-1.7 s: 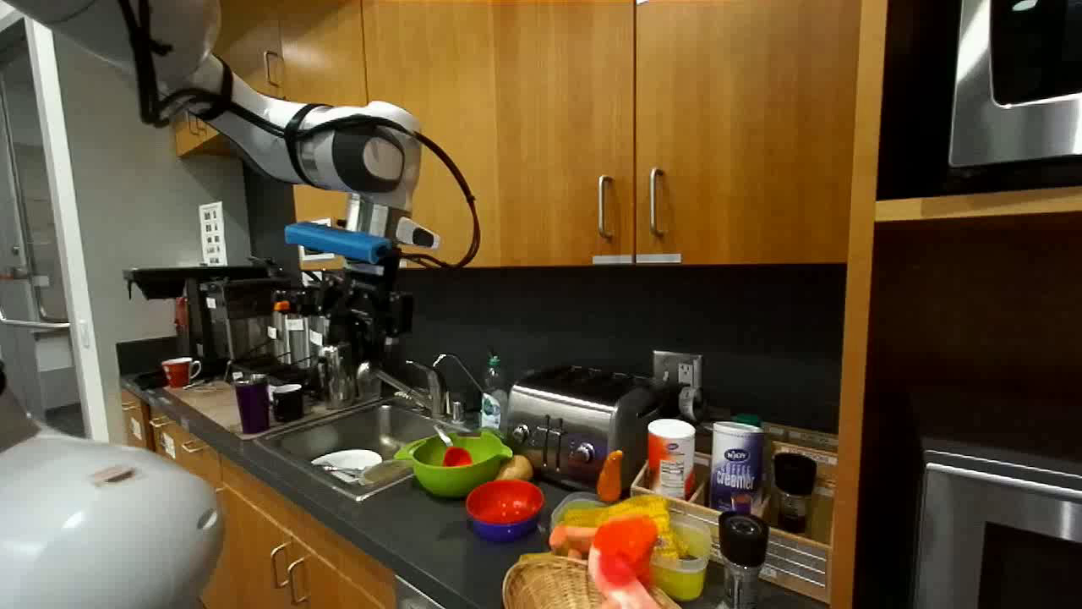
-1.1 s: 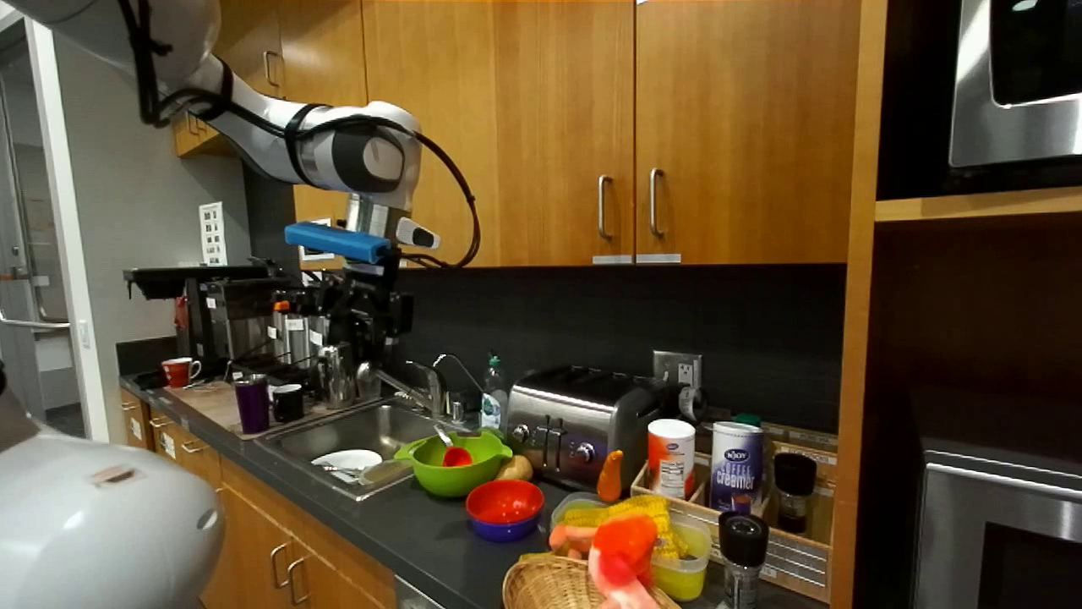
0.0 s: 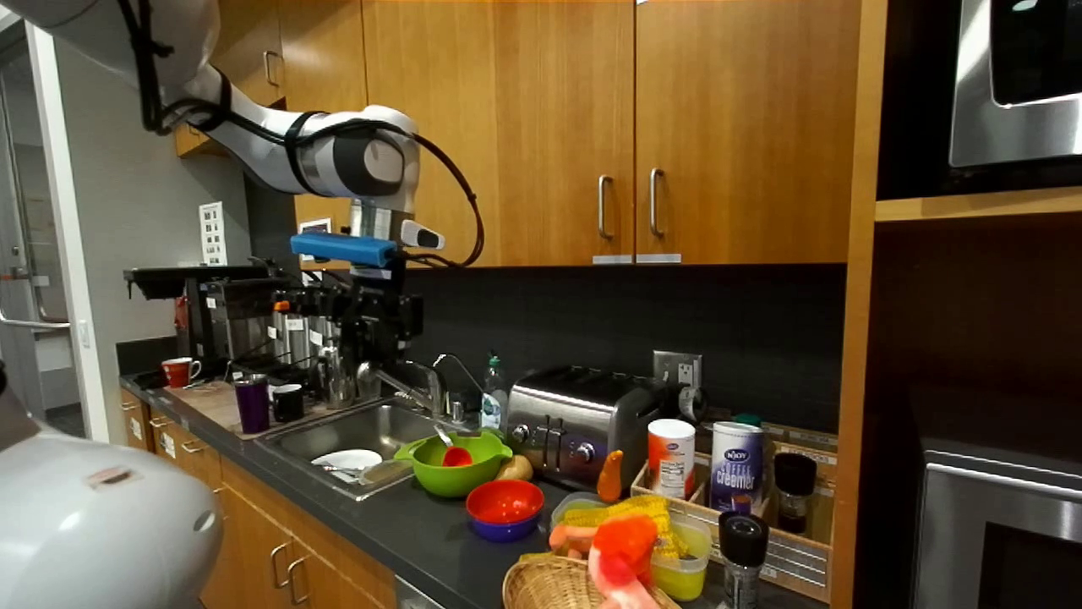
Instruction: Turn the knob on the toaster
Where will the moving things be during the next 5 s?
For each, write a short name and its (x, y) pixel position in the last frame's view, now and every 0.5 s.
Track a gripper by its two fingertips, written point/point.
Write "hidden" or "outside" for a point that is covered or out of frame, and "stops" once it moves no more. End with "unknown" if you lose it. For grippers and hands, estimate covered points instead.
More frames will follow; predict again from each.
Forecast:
gripper: (396, 364)/(348, 354) (450, 383)/(407, 374) (477, 391)/(436, 379) (477, 392)/(436, 380) (500, 389)/(459, 378) (530, 401)/(489, 391) (561, 417)/(521, 407) (579, 414)/(540, 405) (578, 412)/(539, 404) (588, 421)/(549, 409) (581, 415)/(542, 400)

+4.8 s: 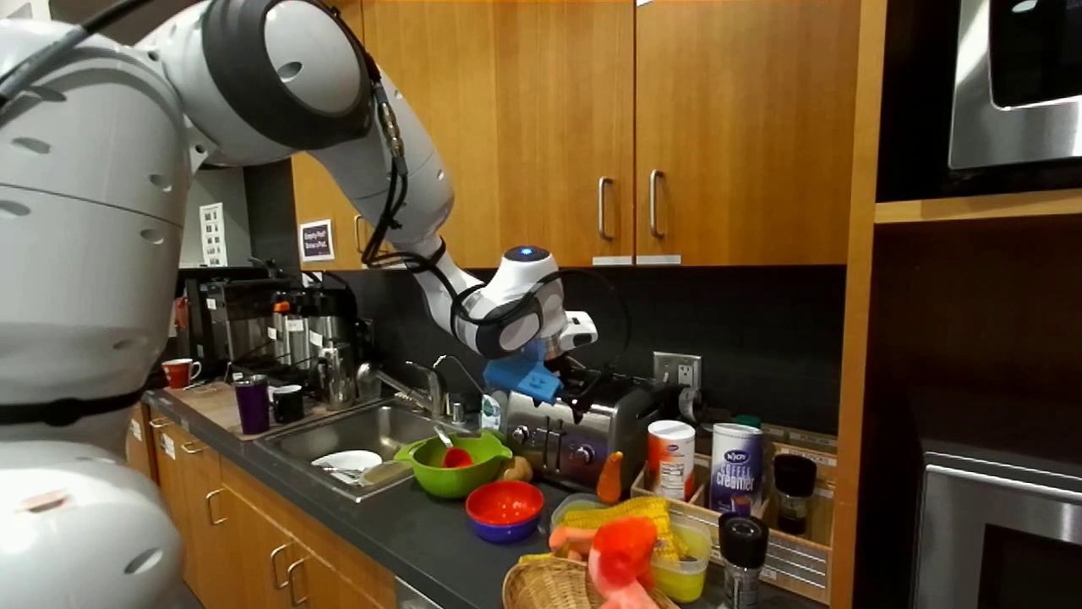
gripper: (578, 418)/(540, 404) (597, 418)/(557, 402) (608, 425)/(567, 407) (598, 430)/(560, 411) (596, 428)/(558, 410) (596, 431)/(558, 412) (595, 435)/(558, 415) (593, 454)/(555, 433) (603, 455)/(564, 436) (604, 465)/(565, 445) (603, 465)/(565, 445)

